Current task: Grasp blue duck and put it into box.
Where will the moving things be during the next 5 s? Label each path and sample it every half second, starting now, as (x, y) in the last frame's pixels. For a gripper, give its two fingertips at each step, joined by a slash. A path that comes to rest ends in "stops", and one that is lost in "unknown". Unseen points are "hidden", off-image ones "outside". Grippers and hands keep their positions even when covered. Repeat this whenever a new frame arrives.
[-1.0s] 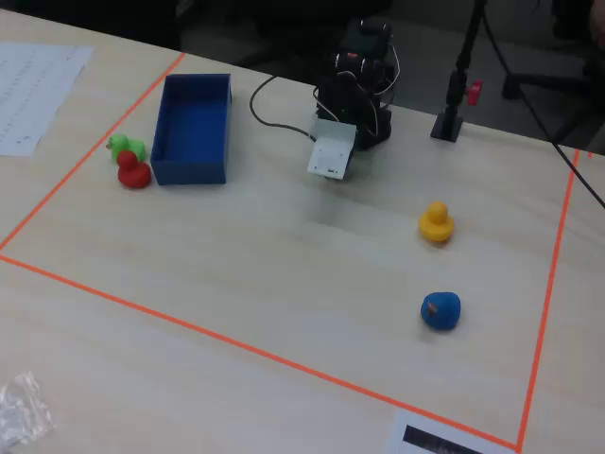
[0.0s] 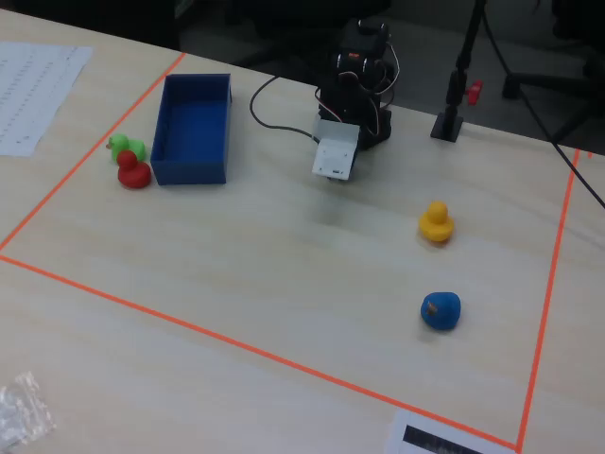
blue rubber duck: (441, 310) (441, 310) (441, 310) (441, 310) (441, 310) (441, 310) (441, 310) (441, 310) (441, 310) (418, 303) (387, 293)
gripper: (332, 181)/(335, 182) (332, 181)/(335, 182) (332, 181)/(335, 182) (332, 181)/(335, 182) (332, 181)/(336, 182) (346, 188)/(346, 188) (398, 225)/(432, 223) (404, 290)/(446, 288) (429, 311)/(472, 308) (427, 322)/(467, 320) (409, 323)/(421, 323)

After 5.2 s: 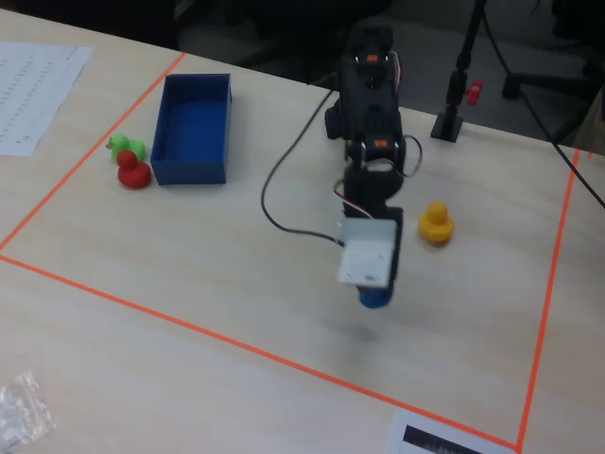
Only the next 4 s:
blue rubber duck: (375, 288) (155, 111) (174, 87) (187, 102) (190, 110) stops
gripper: (370, 300)/(380, 301) (154, 118)/(156, 121) (177, 80)/(177, 83) (190, 106)/(190, 109) (183, 92)/(184, 109) (180, 116)/(180, 116) (324, 189)/(324, 189) (331, 181)/(331, 181) (331, 181)/(331, 181)

